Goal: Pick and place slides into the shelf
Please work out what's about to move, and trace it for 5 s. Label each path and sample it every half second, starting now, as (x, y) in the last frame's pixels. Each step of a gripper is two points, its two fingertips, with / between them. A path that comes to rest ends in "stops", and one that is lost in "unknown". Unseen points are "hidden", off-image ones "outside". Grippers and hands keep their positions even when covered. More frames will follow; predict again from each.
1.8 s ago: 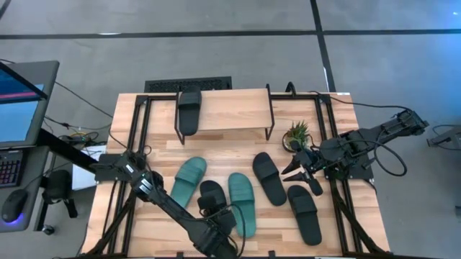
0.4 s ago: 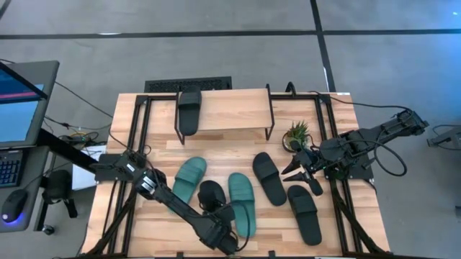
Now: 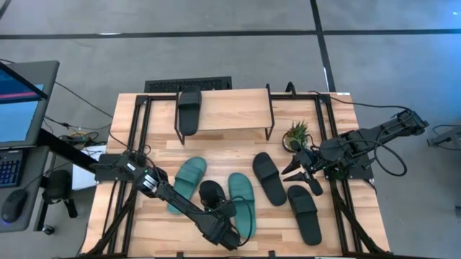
black slide: (215, 208) (215, 208) (215, 208) (216, 210) (219, 213) (220, 214) (223, 209) (227, 193) (230, 165) (225, 137) (221, 109)
robot's left gripper: (214, 198)/(216, 204) (214, 199)/(216, 203) (215, 200)/(215, 201) (217, 202)/(217, 202) (221, 203)/(221, 203) (221, 203)/(221, 203) (223, 198)/(223, 198) (227, 188)/(227, 188) (232, 157)/(232, 157) (222, 110)/(222, 110) (219, 96)/(219, 96)
robot's right gripper: (283, 181)/(281, 175) (283, 181)/(281, 175) (283, 181)/(281, 175) (283, 181)/(281, 175) (283, 181)/(281, 175) (283, 181)/(281, 175) (283, 181)/(281, 175) (283, 181)/(281, 175) (283, 181)/(281, 175) (279, 176)/(277, 171) (277, 168)/(275, 163)

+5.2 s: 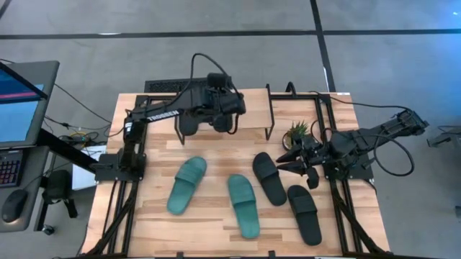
black slide: (223, 107) (219, 107) (217, 107) (214, 108) (212, 109) stops
robot's left gripper: (221, 94)/(221, 94) (219, 96)/(219, 96) (219, 99)/(219, 99) (215, 100)/(215, 100) (211, 101)/(211, 101) (210, 101)/(210, 101) (206, 99)/(206, 103) (207, 101)/(207, 105) (204, 102)/(204, 106) (203, 104)/(204, 108) (196, 114)/(197, 119)

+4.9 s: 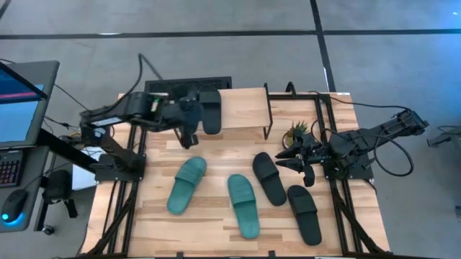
robot's left gripper: (198, 111)/(200, 116) (189, 130)/(190, 136) (175, 144)/(177, 149) (171, 168)/(172, 173) (167, 177)/(168, 181) (166, 179)/(167, 183) (169, 176)/(170, 180) stops
robot's right gripper: (275, 163)/(274, 158) (267, 170)/(266, 165) (259, 184)/(260, 178) (259, 181)/(260, 176) (254, 171)/(256, 166) (263, 182)/(264, 177) (272, 180)/(274, 175) (268, 173)/(270, 168) (251, 154)/(253, 150) (258, 169)/(259, 164) (263, 180)/(264, 174)

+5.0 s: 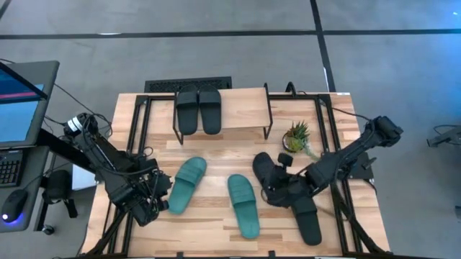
black slide: (269, 178) (269, 178) (269, 178) (269, 178) (268, 178) (267, 177) (267, 177) (267, 176) (265, 175) (261, 171) (257, 168)
robot's right gripper: (263, 180)/(264, 174) (267, 183)/(269, 175) (268, 180)/(270, 173) (265, 179)/(266, 173) (266, 177)/(267, 171) (264, 175)/(265, 169) (264, 176)/(265, 171) (265, 169)/(265, 167) (263, 169)/(263, 169) (260, 165)/(260, 165) (256, 158)/(256, 158)

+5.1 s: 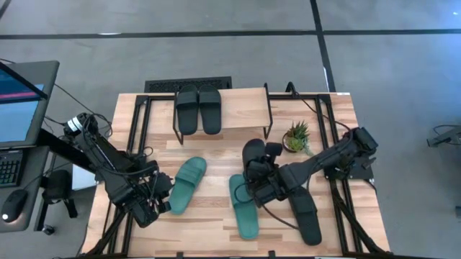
black slide: (256, 167) (250, 158) (248, 141) (245, 126) (241, 114) (236, 111) (234, 110) (233, 107) (233, 109) stops
robot's right gripper: (256, 156)/(256, 156) (251, 147)/(251, 147) (249, 130)/(249, 130) (243, 115)/(243, 115) (241, 100)/(241, 100) (234, 100)/(234, 100) (233, 98)/(233, 98) (231, 96)/(231, 96) (229, 100)/(229, 100) stops

